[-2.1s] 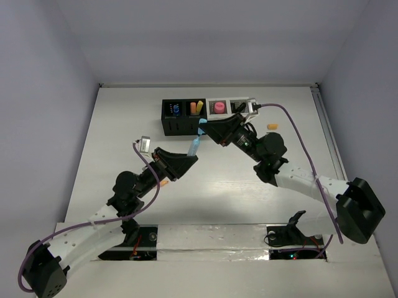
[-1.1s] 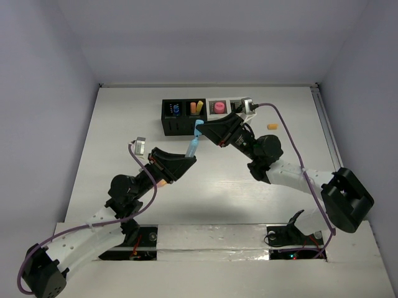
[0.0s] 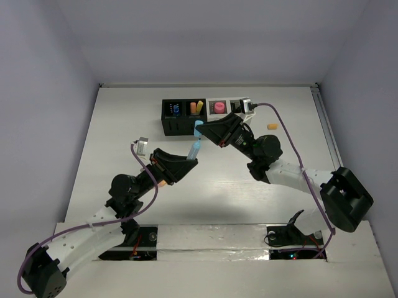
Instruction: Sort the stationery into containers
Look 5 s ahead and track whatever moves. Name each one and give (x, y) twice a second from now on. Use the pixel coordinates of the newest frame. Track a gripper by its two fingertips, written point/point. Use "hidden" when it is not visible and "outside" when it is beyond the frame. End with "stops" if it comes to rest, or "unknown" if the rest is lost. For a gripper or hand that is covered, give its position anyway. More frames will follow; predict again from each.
blue highlighter: (193, 152) (193, 151) (191, 150) (189, 148) (187, 145) (185, 142) (184, 144) (190, 142) (191, 143) (190, 149) (190, 151)
blue highlighter cap: (198, 129) (199, 129) (198, 131) (195, 131) (191, 128) (191, 125) (193, 127) (195, 126) (192, 128) (187, 135) (185, 137)
left gripper: (198, 161)/(195, 158) (198, 160)/(195, 158) (196, 158)/(193, 156) (195, 156)/(191, 154) (193, 154)/(189, 151) (190, 153)/(187, 149) (188, 153)/(186, 149) (195, 153)/(193, 149) (200, 155)/(198, 150) (201, 160)/(199, 156) (201, 162)/(198, 157)
right gripper: (195, 127)/(199, 126) (196, 128)/(200, 127) (196, 130)/(199, 128) (193, 129)/(196, 128) (190, 127)/(193, 125) (189, 126)/(193, 122) (192, 130)/(195, 124) (194, 128)/(197, 123) (190, 129)/(193, 125) (185, 137)/(189, 132) (183, 140)/(187, 135)

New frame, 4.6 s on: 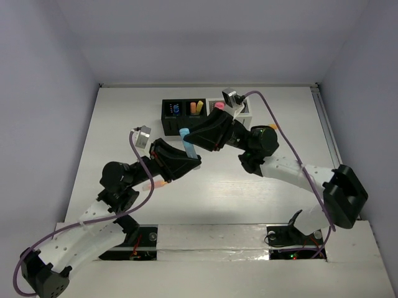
blue highlighter: (190, 150) (190, 151) (194, 158) (195, 162) (195, 161) (193, 156) (188, 148) (180, 137) (180, 138) (183, 142) (183, 142)
blue highlighter cap: (186, 137) (185, 138) (192, 145) (195, 149) (195, 149) (197, 145) (195, 138) (189, 129) (189, 130) (193, 134) (193, 135)
left gripper: (201, 162)/(199, 157) (201, 162)/(198, 157) (202, 169)/(199, 165) (201, 172)/(198, 169) (200, 172)/(197, 169) (196, 167)/(193, 163) (190, 157)/(186, 154) (181, 146)/(176, 141) (181, 147)/(176, 142) (184, 150)/(179, 146) (184, 150)/(179, 146)
right gripper: (183, 138)/(188, 134) (183, 140)/(187, 136) (189, 147)/(193, 144) (193, 152)/(197, 148) (192, 152)/(197, 149) (193, 150)/(197, 147) (194, 156)/(198, 153) (196, 172)/(199, 166) (195, 165)/(201, 149) (187, 154)/(194, 137) (184, 149)/(192, 133)

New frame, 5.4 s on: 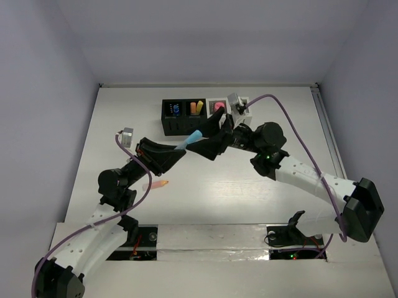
blue highlighter: (185, 144) (185, 141) (199, 101) (197, 102) (198, 110) (192, 114) stops
blue highlighter cap: (195, 137) (195, 133) (210, 94) hidden (198, 109) (189, 113) stops
left gripper: (186, 151)/(182, 147) (187, 150)/(183, 145) (173, 147)/(157, 138) (168, 147)/(146, 140) (165, 146)/(143, 140) (162, 145)/(139, 139) (159, 145)/(135, 139) stops
right gripper: (186, 147)/(190, 131) (181, 142)/(182, 136) (196, 97)/(200, 101) (193, 97)/(200, 101) (190, 101)/(201, 104) (173, 136)/(184, 137) (155, 179)/(166, 177) (149, 195)/(160, 188) (148, 187)/(158, 184) (148, 182)/(156, 182) (147, 182)/(156, 183)

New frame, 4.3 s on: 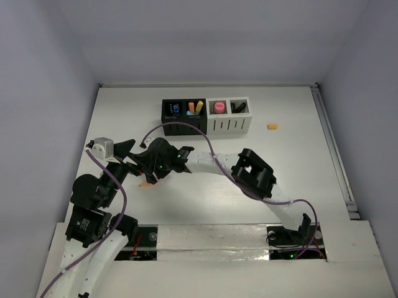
orange highlighter: (151, 183) (152, 182) (154, 181) (163, 177) (183, 159) (189, 142) (189, 141) (187, 142) (187, 142) (185, 144) (184, 149)
left gripper: (158, 147)/(135, 140) (157, 146)/(134, 140) (156, 145)/(133, 140) (155, 145)/(133, 140) (166, 149)/(150, 145) (187, 159)/(178, 155) (193, 158)/(185, 154) (195, 154)/(186, 150) (194, 153)/(187, 150) (191, 154)/(186, 152) (189, 160)/(185, 157)
right gripper: (148, 182)/(157, 181) (148, 182)/(156, 183) (147, 182)/(156, 184) (160, 182)/(166, 181) (181, 163)/(186, 162) (185, 142)/(190, 142) (184, 140)/(189, 139) (183, 142)/(188, 141) (183, 142)/(188, 140) (190, 138)/(200, 146) (255, 125)/(260, 133)

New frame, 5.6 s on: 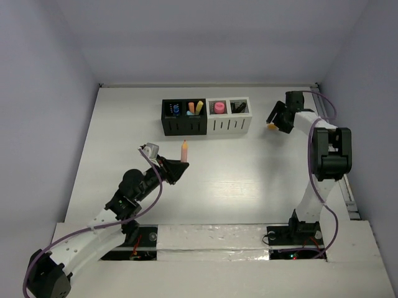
orange highlighter cap: (272, 127) (271, 129) (255, 148) (228, 166) (225, 167) (225, 165) hidden (228, 162) (228, 161) (229, 161) (229, 158)
right gripper: (267, 122)/(274, 129) (266, 126)/(271, 132) (251, 146)/(258, 150) (224, 162)/(232, 168) (222, 175)/(227, 170) (223, 174)/(226, 167) (219, 164)/(225, 163) (217, 159)/(224, 159) (220, 164)/(227, 157) (222, 162)/(229, 157) (224, 157)/(230, 155)

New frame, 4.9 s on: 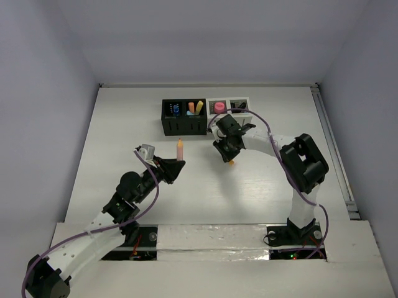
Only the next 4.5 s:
orange highlighter cap: (230, 161) (220, 136) (197, 135) (185, 139) (184, 139) (182, 141) (181, 144) (181, 146) (181, 148) (182, 150)
right gripper: (225, 161)/(231, 158) (216, 132)/(222, 135) (193, 130)/(199, 135) (182, 135)/(187, 140) (182, 135)/(187, 140) (179, 136)/(184, 142) (177, 138)/(182, 143) (177, 140)/(182, 144) (178, 142)/(183, 146) (179, 144)/(184, 147)

